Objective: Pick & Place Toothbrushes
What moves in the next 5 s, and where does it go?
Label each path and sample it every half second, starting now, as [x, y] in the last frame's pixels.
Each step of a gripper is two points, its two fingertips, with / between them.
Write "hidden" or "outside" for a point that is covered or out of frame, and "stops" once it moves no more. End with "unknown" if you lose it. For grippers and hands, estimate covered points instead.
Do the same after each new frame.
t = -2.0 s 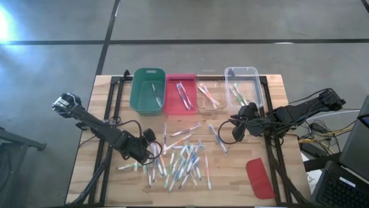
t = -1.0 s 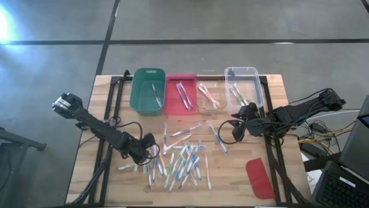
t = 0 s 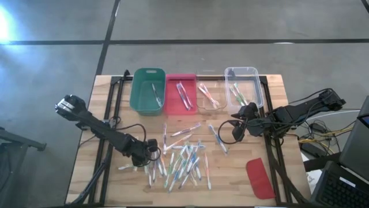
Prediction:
teal wrapped toothbrush: [146, 157] [148, 154] [155, 137] [156, 109] [155, 97] [154, 89] [154, 86] [153, 89] [152, 92] [150, 94] [149, 95]
robot's left gripper: [147, 148]/[146, 148] [148, 143]/[147, 144] [154, 126]/[153, 126] [153, 99]/[152, 100] [153, 85]/[152, 86] [154, 81]/[153, 81] [151, 78]/[150, 79] [149, 82]/[149, 83] [146, 86]/[145, 86] [148, 87]/[146, 88] [150, 86]/[147, 89]

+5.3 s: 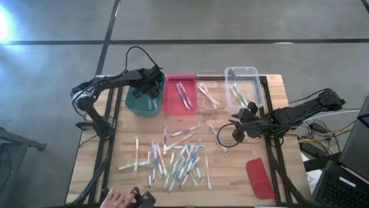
robot's left gripper: [150, 83]/[146, 86] [147, 78]/[145, 81] [136, 73]/[138, 76] [120, 74]/[122, 76] [118, 85]/[120, 87] [121, 90]/[123, 92] [128, 94]/[130, 96] [122, 82]/[124, 84] [147, 92]/[148, 94] [159, 114]/[159, 117] [159, 126]/[158, 129]

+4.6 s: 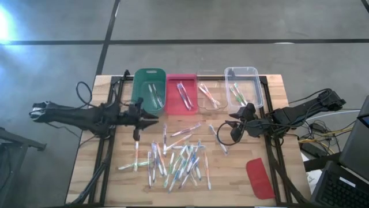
robot's left gripper: [159, 118]/[159, 122] [159, 126]/[159, 130] [164, 129]/[163, 132] [167, 133]/[167, 136] [175, 134]/[176, 137] [184, 143]/[184, 146] [183, 143]/[184, 146] [180, 150]/[181, 151] [180, 147]/[180, 149] stops

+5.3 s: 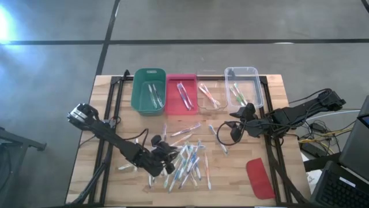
robot's left gripper: [177, 148]/[179, 152] [181, 156]/[183, 160] [181, 155]/[182, 158] [181, 156]/[182, 157] [182, 155]/[182, 156] [188, 158]/[188, 158] [184, 152]/[185, 154] [184, 155]/[185, 160] [182, 154]/[184, 159] stops

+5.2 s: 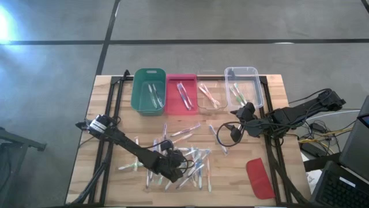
green wrapped toothbrush: [184, 157] [188, 152] [185, 146] [182, 131] [187, 134] [187, 134] [188, 136] [188, 137] [189, 136] [190, 135] [203, 120]
robot's left gripper: [182, 156]/[182, 157] [187, 151]/[187, 152] [187, 144]/[186, 145] [183, 129]/[182, 129] [190, 133]/[189, 133] [190, 134]/[189, 134] [190, 136]/[189, 136] [190, 137]/[189, 137] [190, 138]/[189, 138] [193, 142]/[191, 143] [193, 144]/[192, 145]
robot's right gripper: [224, 124]/[230, 113] [224, 123]/[230, 114] [222, 122]/[227, 114] [217, 128]/[221, 121] [206, 136]/[210, 129] [198, 143]/[202, 135] [192, 146]/[195, 138] [192, 145]/[194, 140] [193, 143]/[194, 142] [194, 143]/[195, 141] [215, 117]/[216, 116]

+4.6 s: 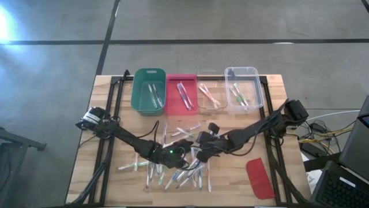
green wrapped toothbrush: [190, 135] [207, 116] [223, 96] [237, 81] [240, 81] [240, 86] [240, 86] [239, 87] [239, 88] [240, 89] [242, 86]
robot's right gripper: [196, 140]/[197, 138] [218, 112]/[220, 111] [235, 92]/[237, 91] [243, 89]/[244, 88] [247, 89]/[248, 88] [247, 93]/[249, 92] [247, 92]/[248, 91] [245, 92]/[247, 91] [245, 94]/[246, 93] [245, 94]/[246, 93] [246, 91]/[248, 90]

